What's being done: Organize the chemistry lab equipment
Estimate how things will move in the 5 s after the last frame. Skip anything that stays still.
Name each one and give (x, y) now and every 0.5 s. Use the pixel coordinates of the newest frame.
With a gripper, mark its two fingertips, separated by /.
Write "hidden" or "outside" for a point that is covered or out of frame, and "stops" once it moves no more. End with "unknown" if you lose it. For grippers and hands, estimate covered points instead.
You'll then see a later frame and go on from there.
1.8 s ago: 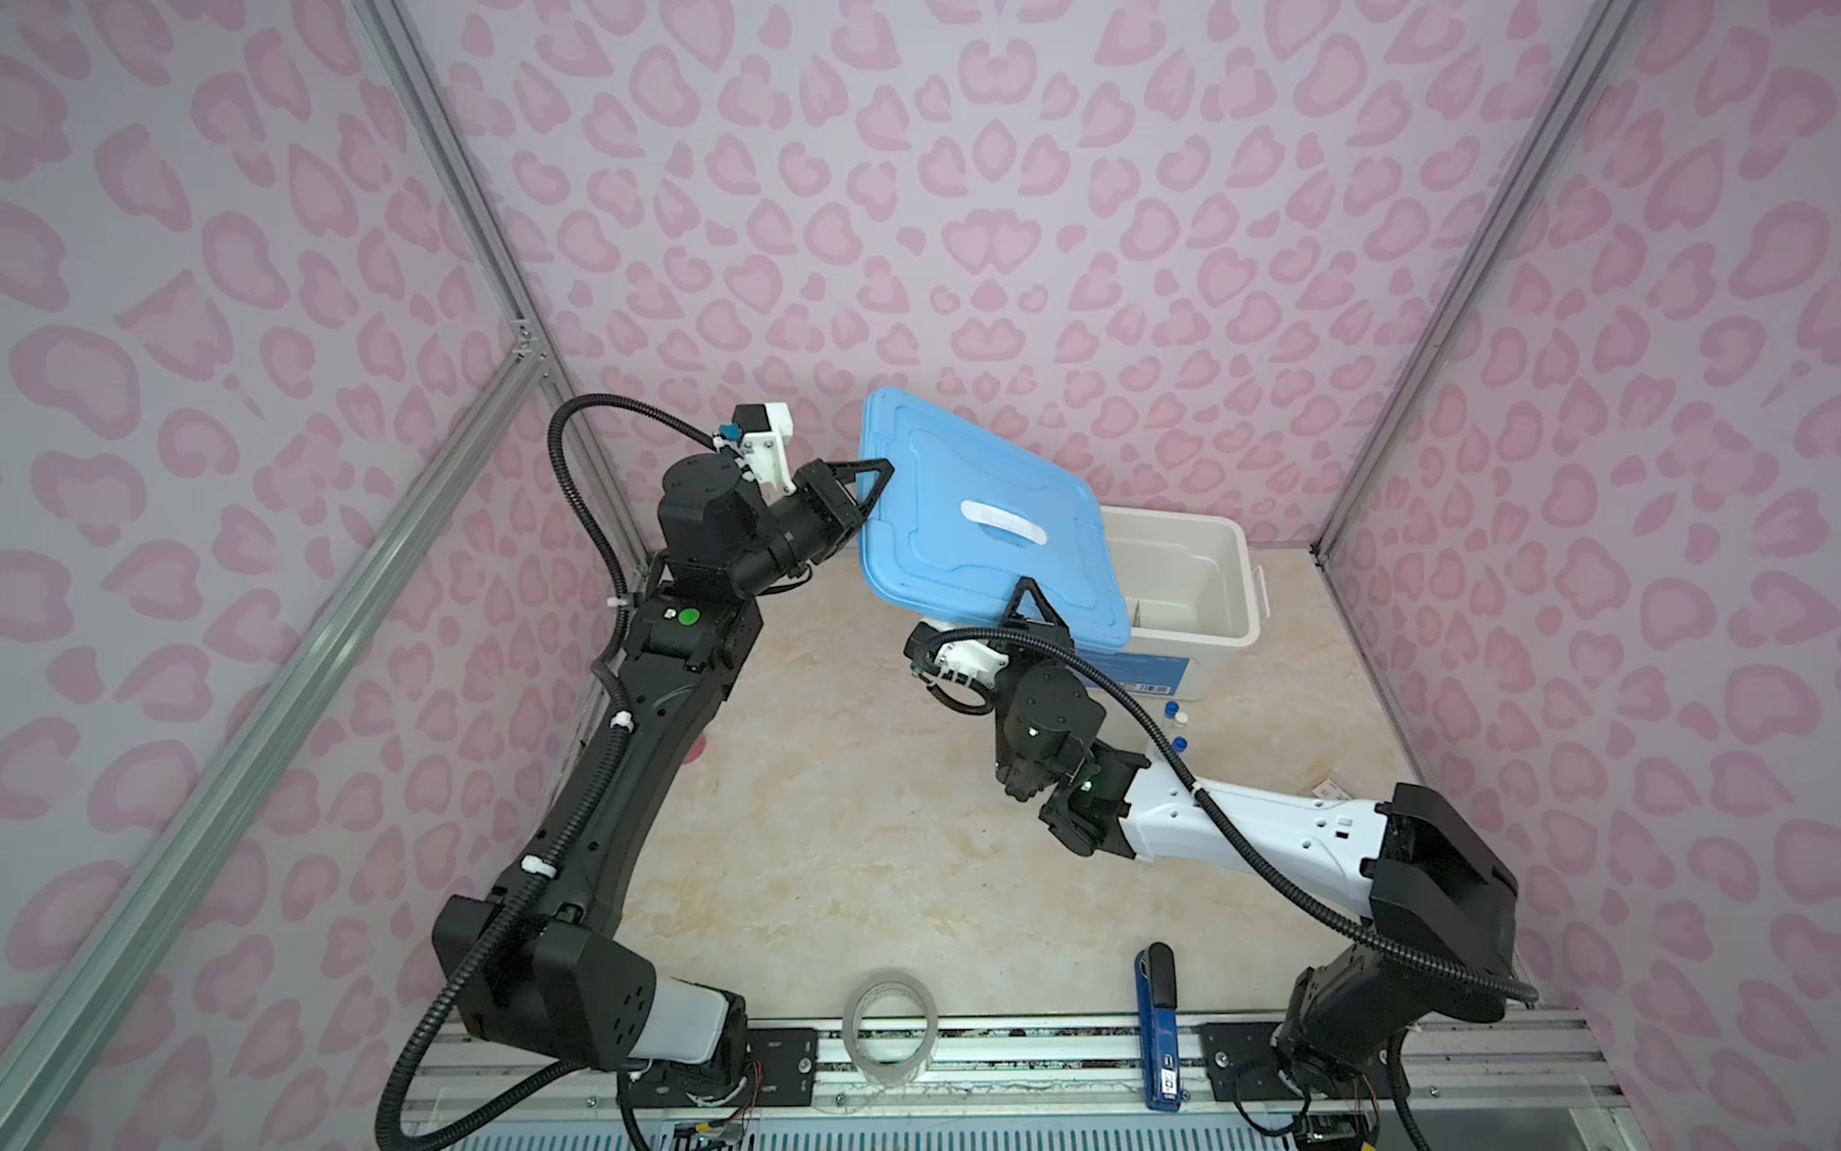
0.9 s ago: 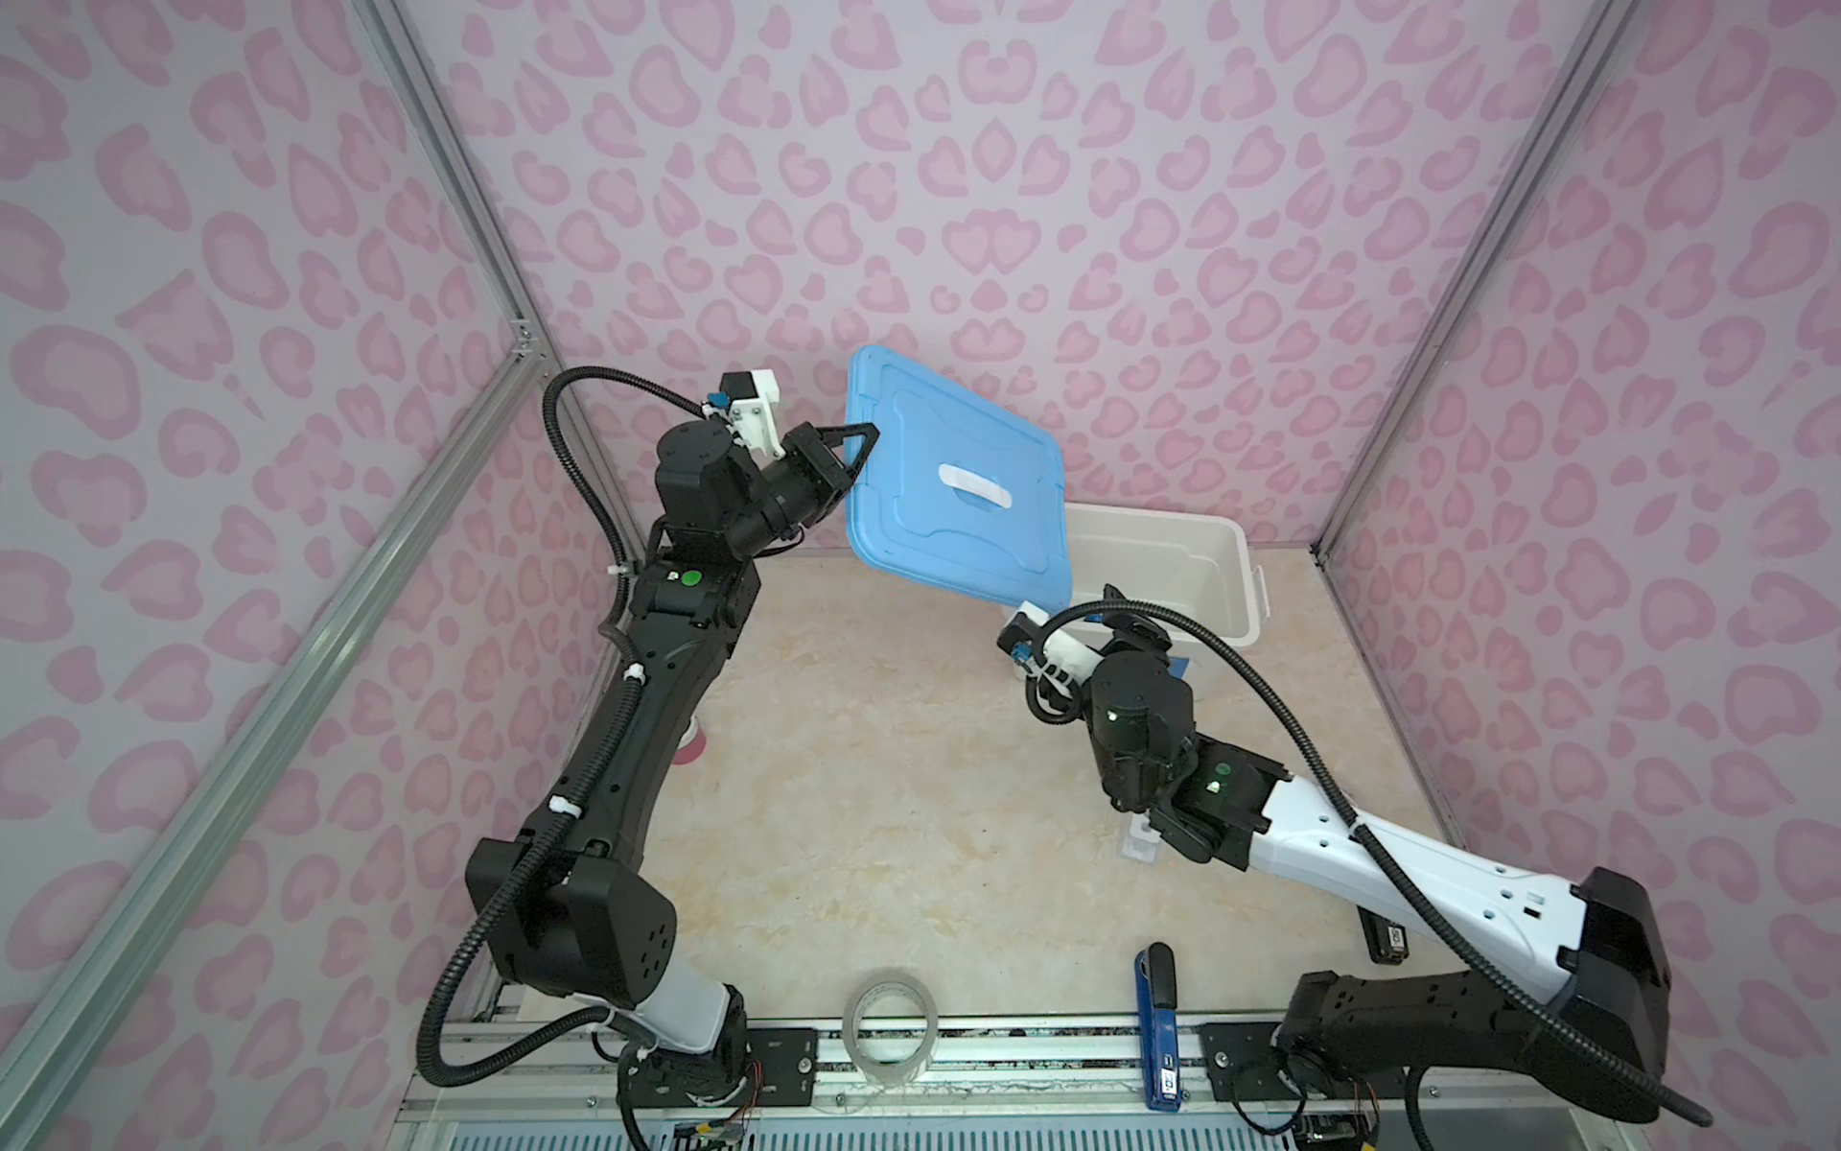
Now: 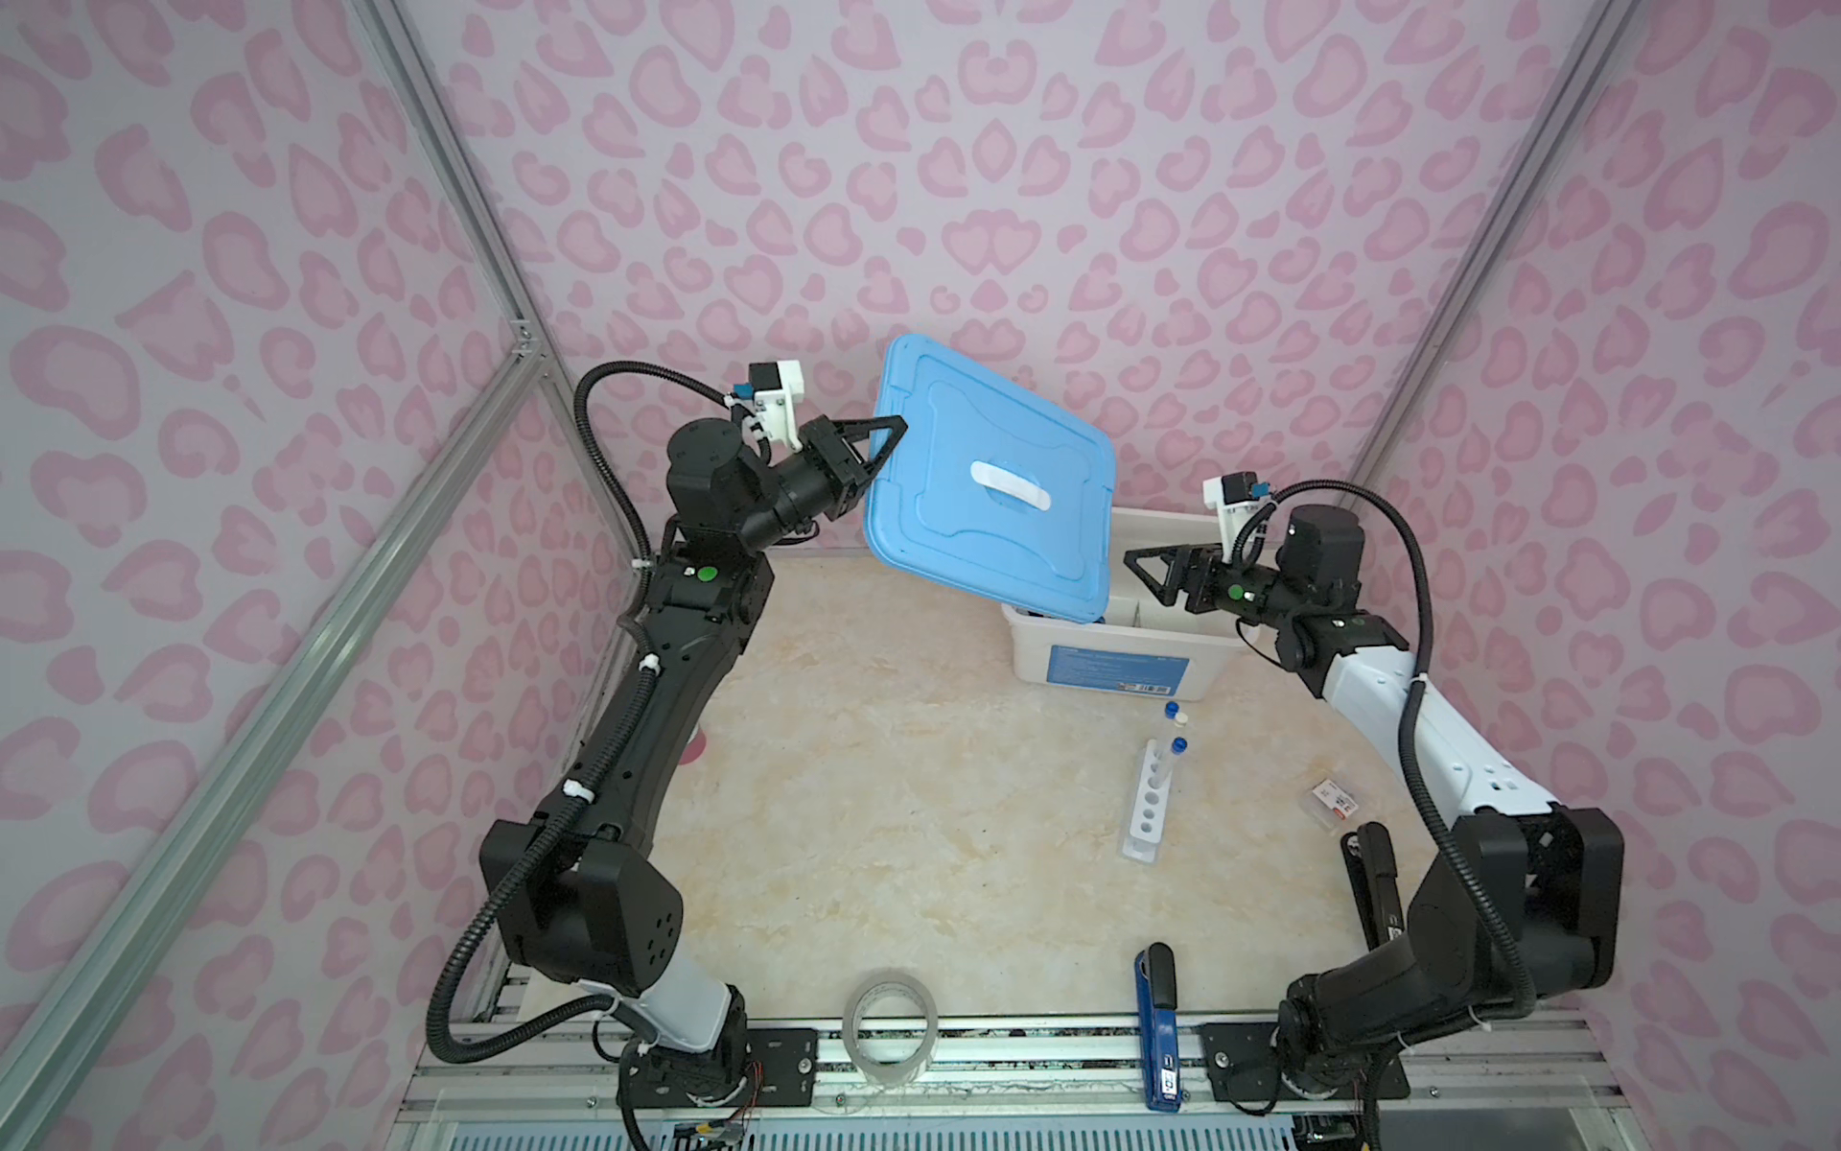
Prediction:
blue lid with white handle: (995, 478) (1010, 480) (1021, 479) (1028, 485) (1043, 502) (1061, 516) (1076, 529) (1087, 537) (1095, 540) stops
robot's left gripper: (902, 426)/(904, 423) (922, 425)/(924, 422) (933, 416)/(934, 413) (938, 418)/(939, 414) (950, 439)/(951, 435) (957, 471)/(963, 463) (970, 493)/(980, 482) (981, 508)/(992, 497) (991, 508)/(1005, 496) (996, 521)/(1014, 508) (999, 523)/(1019, 509)
robot's right gripper: (1128, 555)/(1161, 553) (1107, 548)/(1126, 545) (1106, 550)/(1122, 550) (1107, 551)/(1123, 547) (1134, 555)/(1146, 557) (1156, 552)/(1169, 557) (1170, 546)/(1184, 555) (1177, 546)/(1194, 556) (1188, 546)/(1204, 556) (1197, 548)/(1208, 557) (1210, 541)/(1214, 548)

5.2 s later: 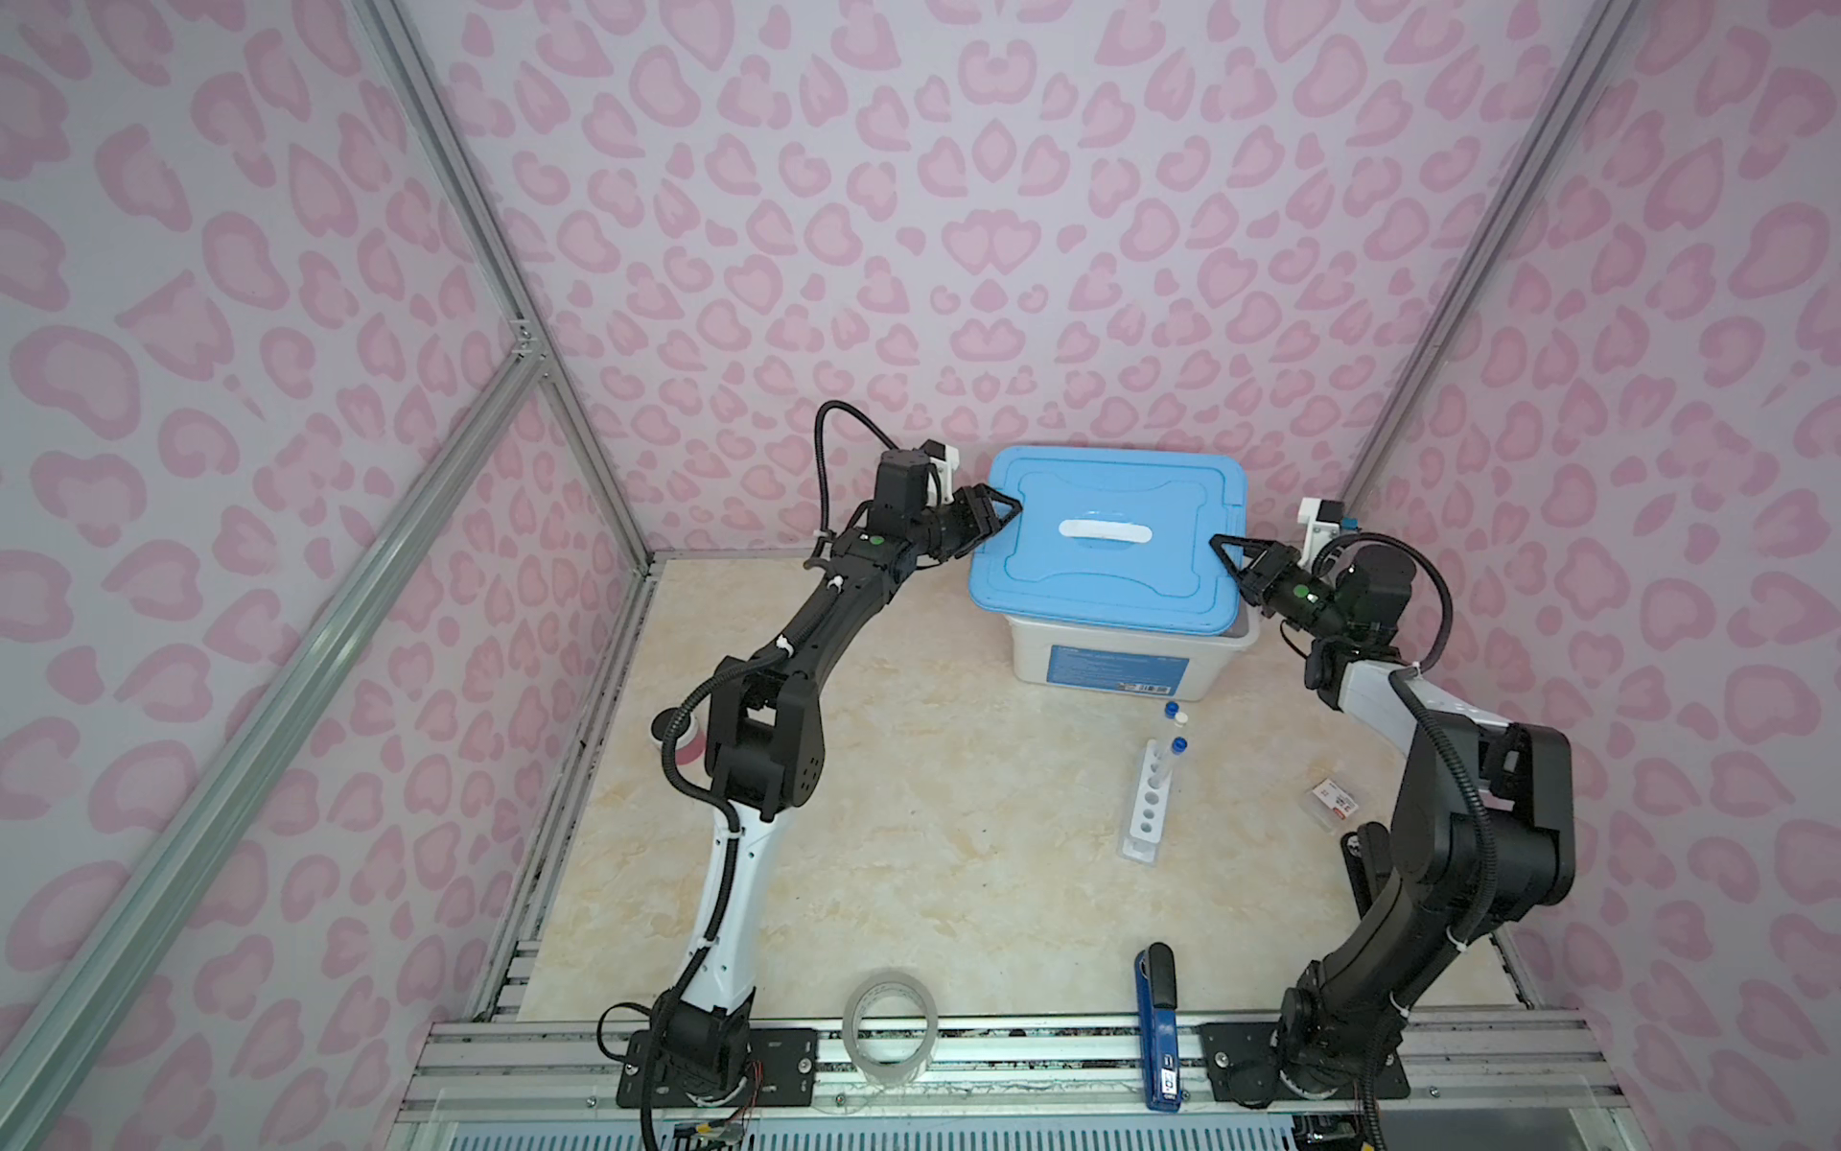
blue lid with white handle: (1110, 541) (1119, 541) (1122, 550) (1125, 558) (1128, 567) stops
robot's left gripper: (998, 522)/(1022, 505) (996, 522)/(1025, 503) (990, 521)/(1022, 499) (967, 527)/(1002, 506) (972, 546)/(1008, 527) (976, 549)/(1012, 531) (976, 546)/(1012, 529) (973, 540)/(1011, 525) (968, 560)/(1010, 551) (946, 518)/(991, 512) (934, 507)/(977, 499)
robot's right gripper: (1214, 539)/(1217, 545) (1226, 530)/(1227, 536) (1234, 533)/(1234, 539) (1242, 539)/(1242, 547) (1248, 547)/(1248, 556) (1251, 558)/(1253, 570) (1251, 560)/(1258, 573) (1246, 557)/(1265, 573) (1218, 555)/(1249, 566) (1187, 569)/(1227, 571) (1112, 630)/(1161, 604)

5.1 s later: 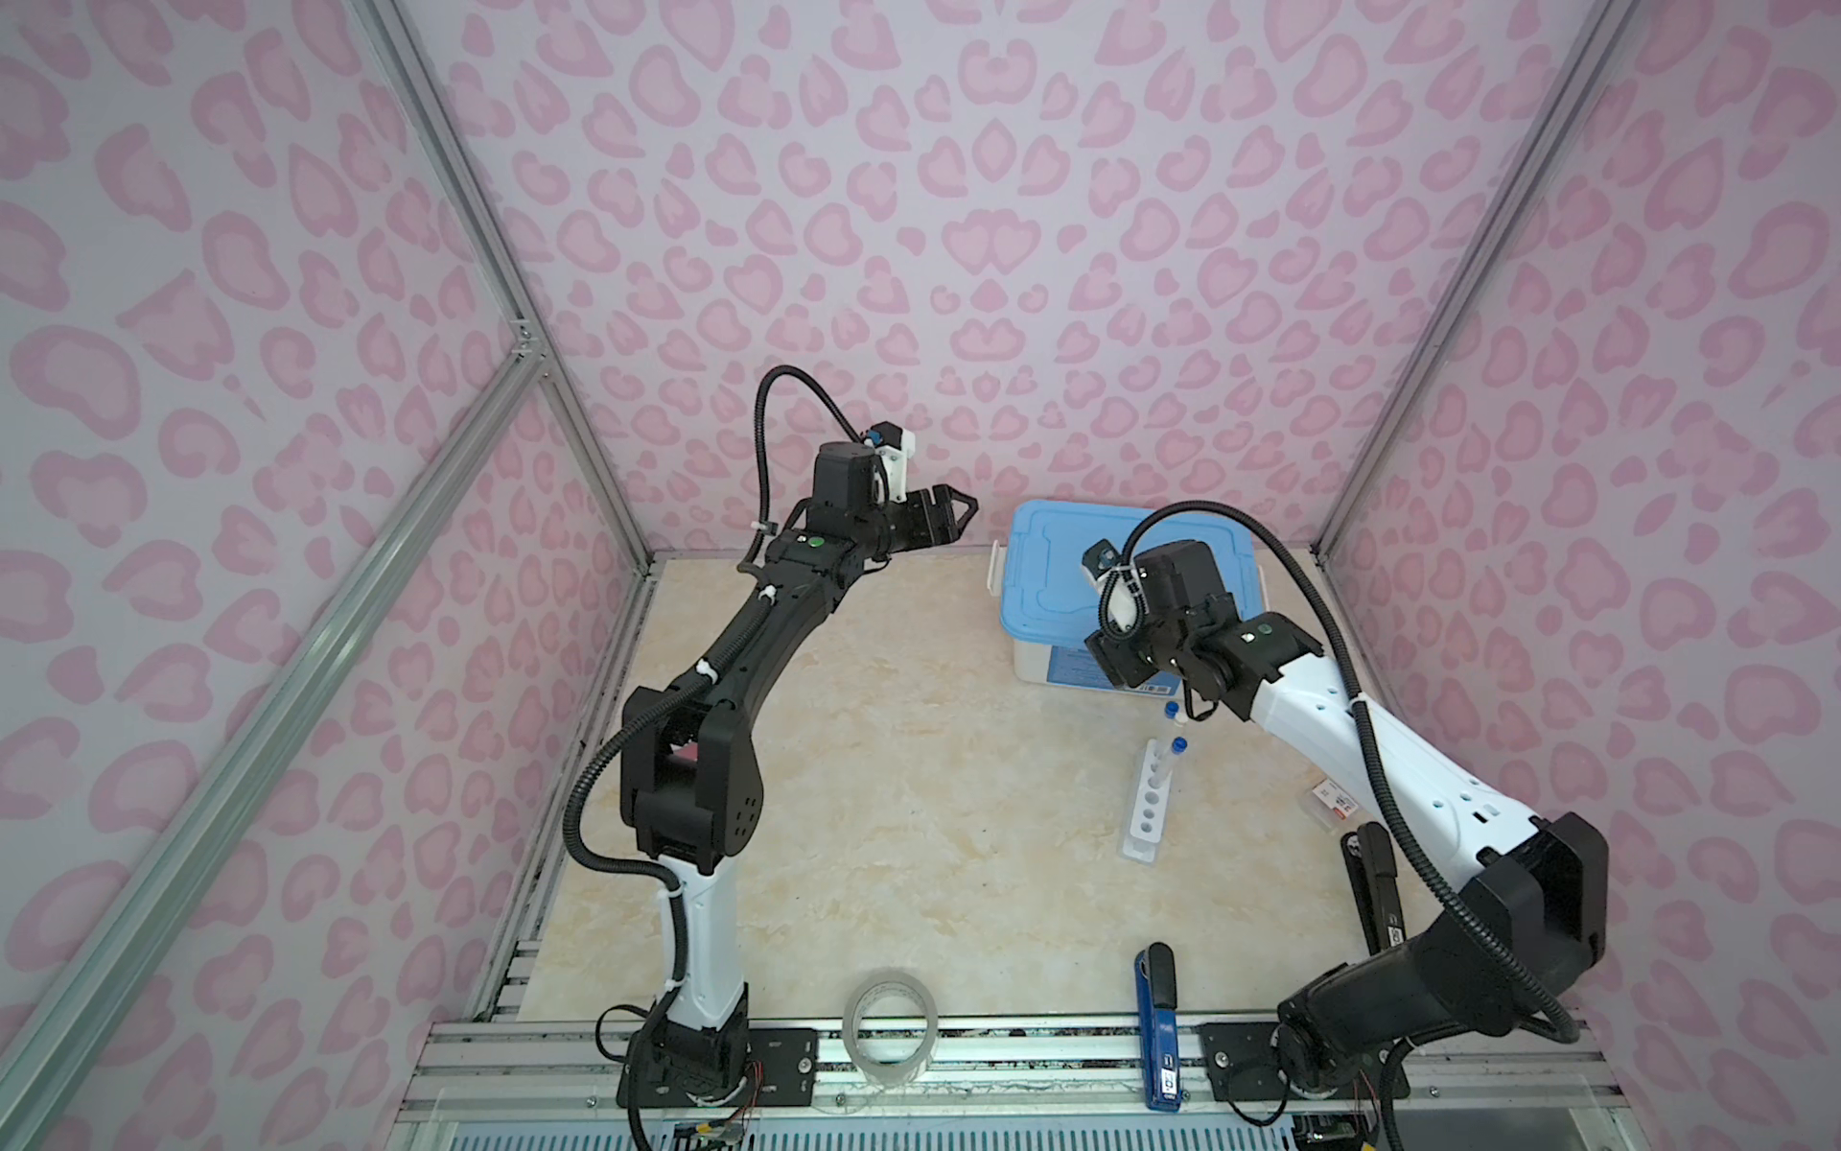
robot's left gripper: (934, 512)/(977, 504) (918, 516)/(960, 506) (914, 519)/(955, 509) (915, 521)/(955, 511) (915, 522)/(955, 512) (924, 520)/(964, 512) (968, 532)/(1012, 534) (1013, 539)/(1059, 549) (1046, 564)/(1093, 579) stops
robot's right gripper: (1095, 644)/(1142, 610) (1085, 661)/(1122, 619) (1087, 645)/(1122, 604) (1092, 634)/(1127, 594) (1093, 627)/(1128, 589) (1116, 616)/(1161, 585) (1215, 592)/(1268, 594) (1242, 589)/(1282, 609) (1240, 590)/(1275, 613) (1235, 577)/(1259, 601) (1235, 575)/(1254, 596)

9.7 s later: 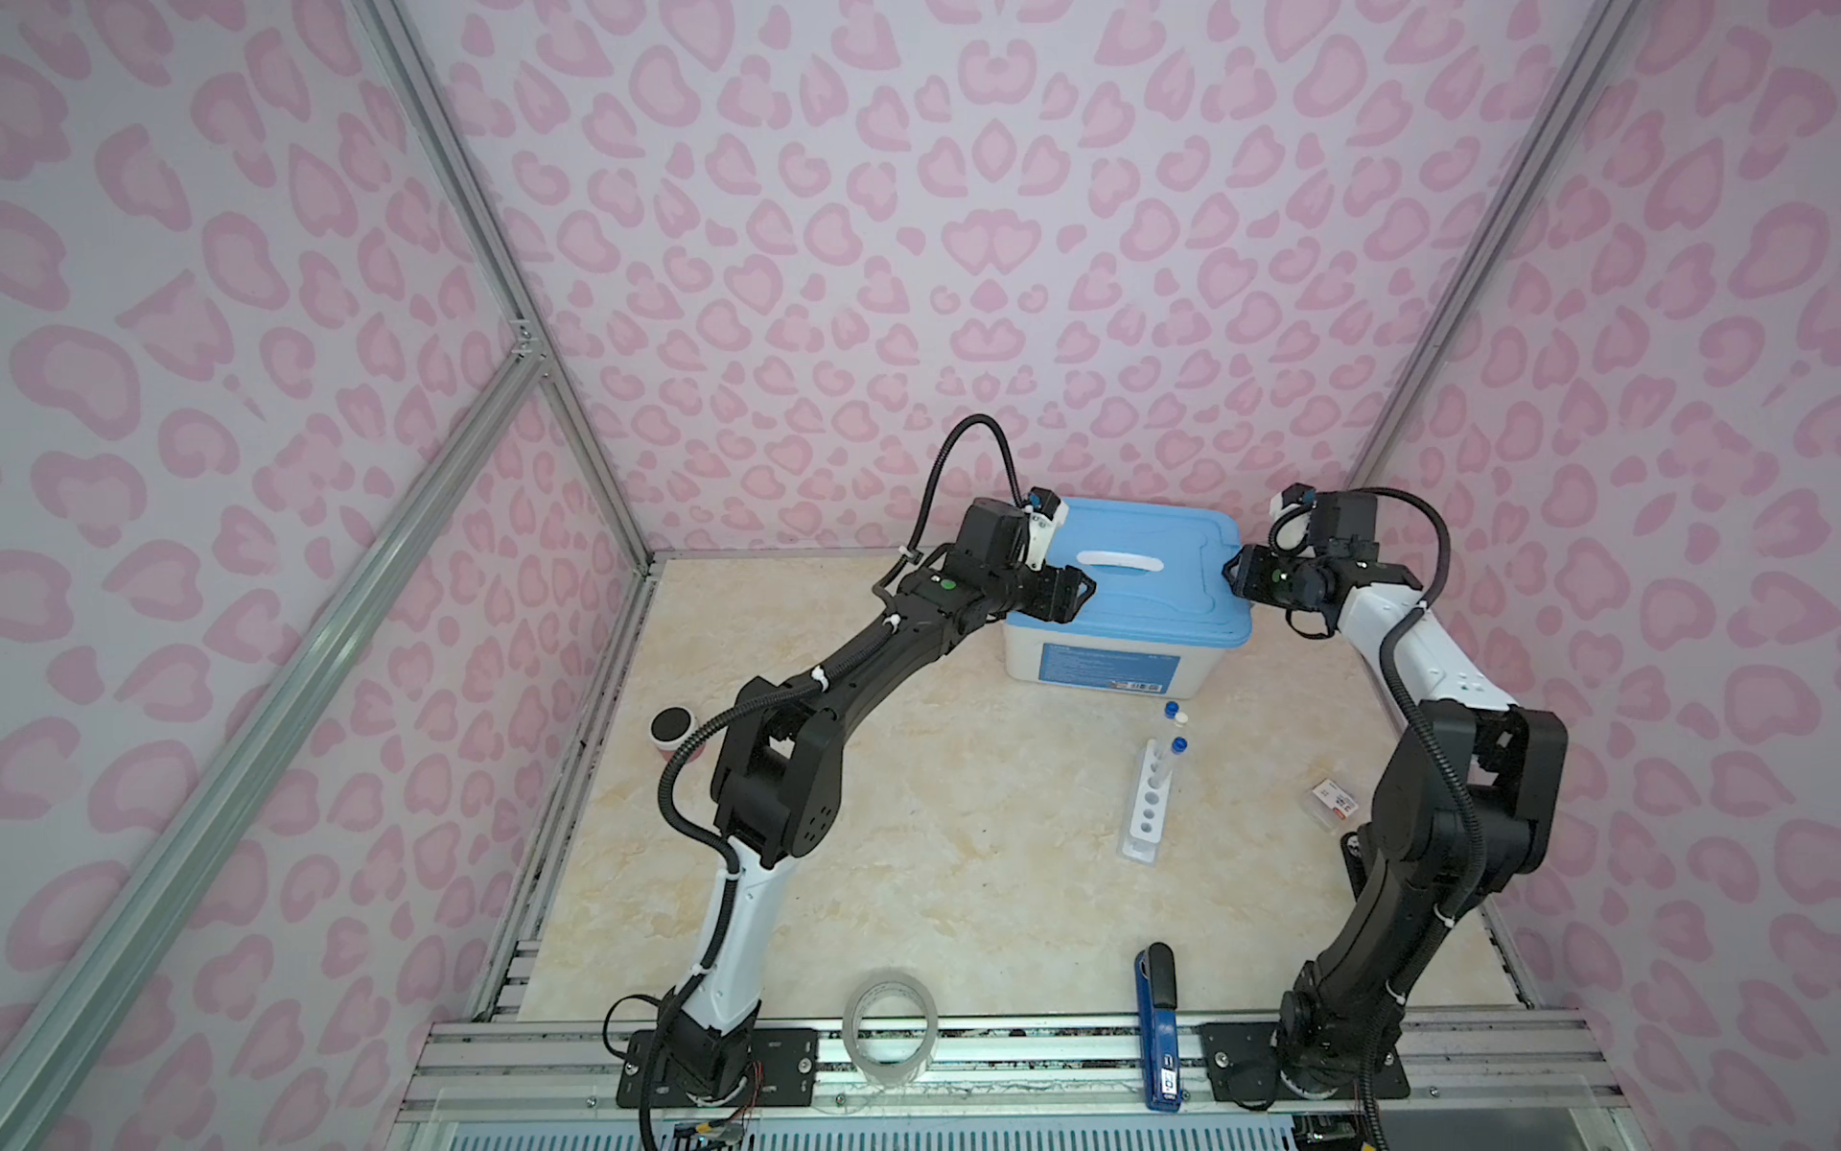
robot's left gripper: (1049, 573)/(1093, 586) (1048, 573)/(1093, 586) (1048, 573)/(1092, 586) (1048, 573)/(1092, 587) (1049, 573)/(1093, 587) (1048, 572)/(1092, 586) (1051, 573)/(1095, 587) (1050, 573)/(1094, 587) (1005, 541)/(1051, 552) (964, 537)/(1008, 537) (959, 558)/(998, 548)
robot's right gripper: (1225, 572)/(1250, 578) (1224, 571)/(1249, 575) (1225, 570)/(1248, 574) (1224, 569)/(1247, 573) (1226, 569)/(1245, 571) (1226, 569)/(1246, 572) (1224, 572)/(1247, 577) (1229, 567)/(1254, 572) (1131, 555)/(1156, 553) (1069, 564)/(1092, 558) (1068, 571)/(1091, 564)

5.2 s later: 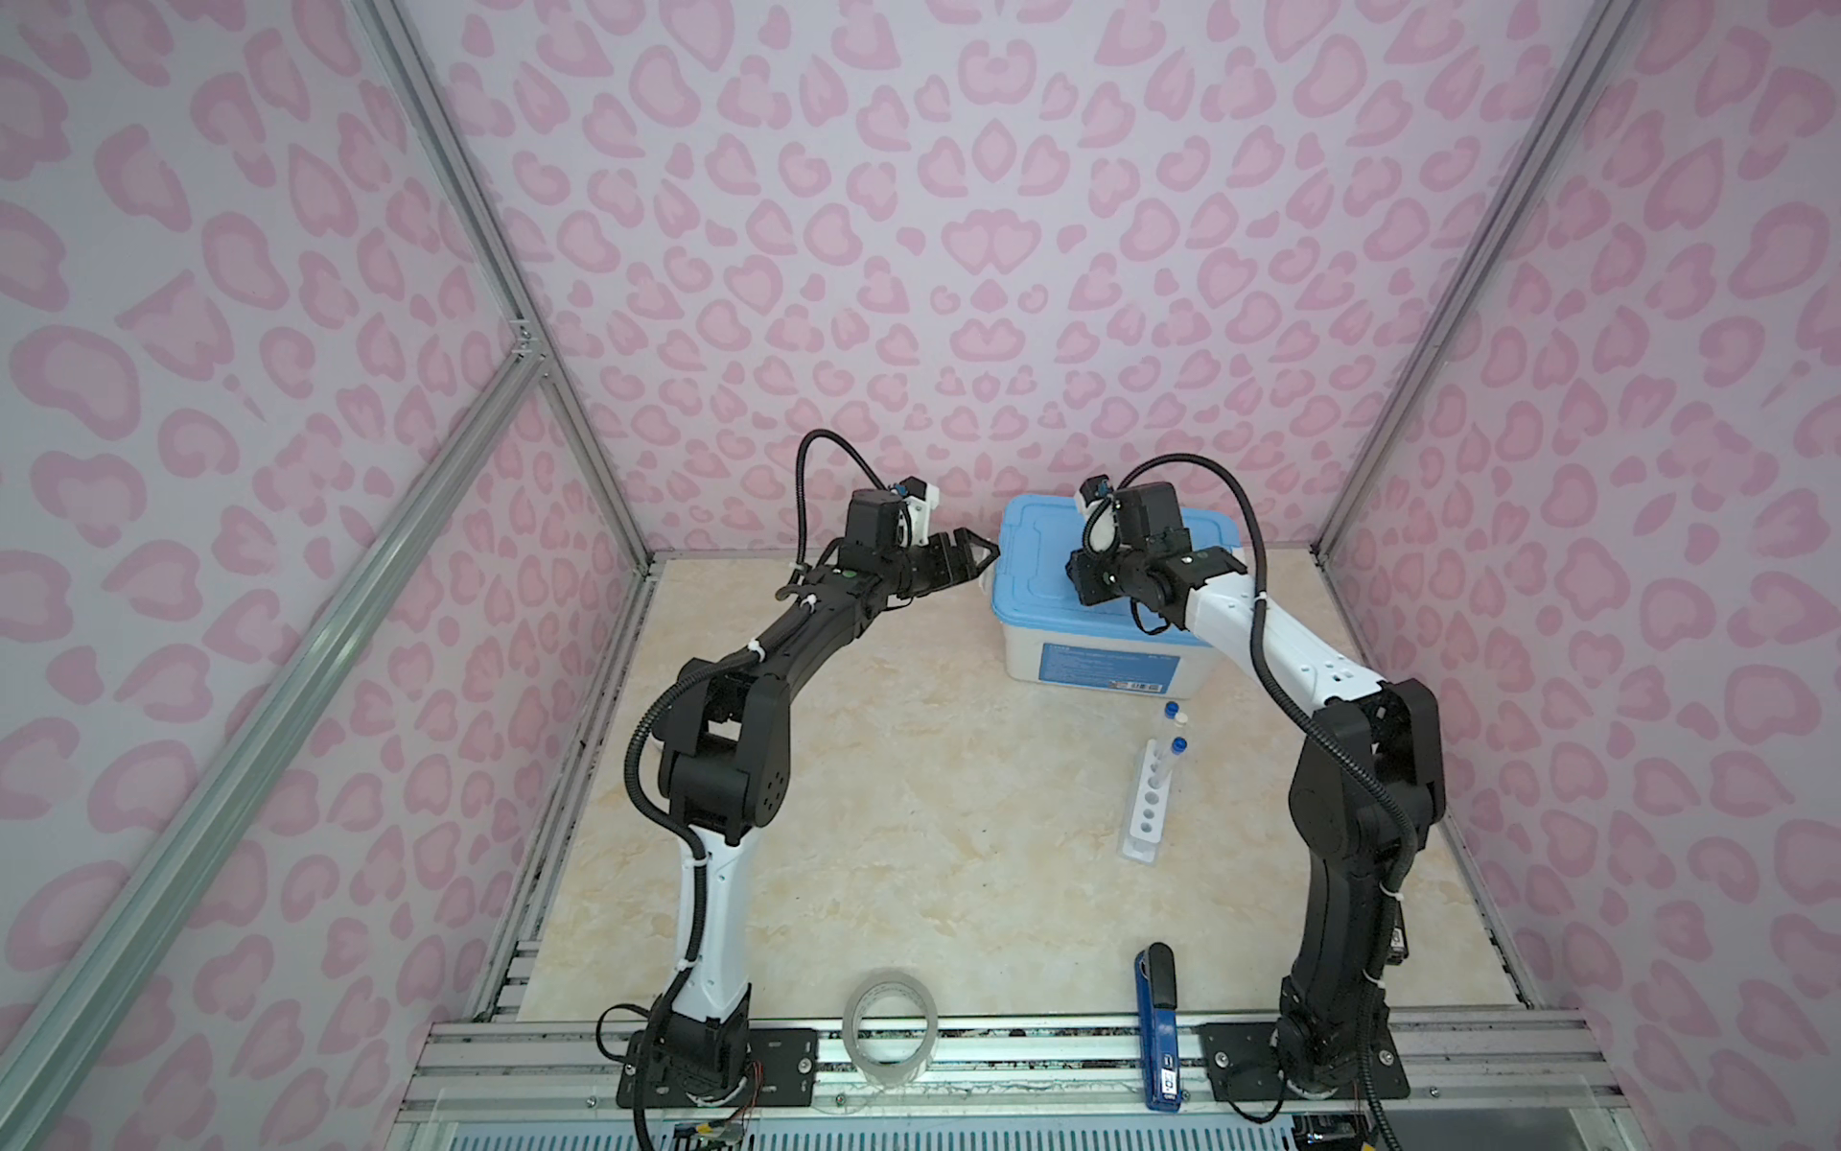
robot's left gripper: (961, 563)/(997, 550) (972, 576)/(1003, 559) (984, 576)/(1011, 558) (992, 577)/(1015, 560) stops

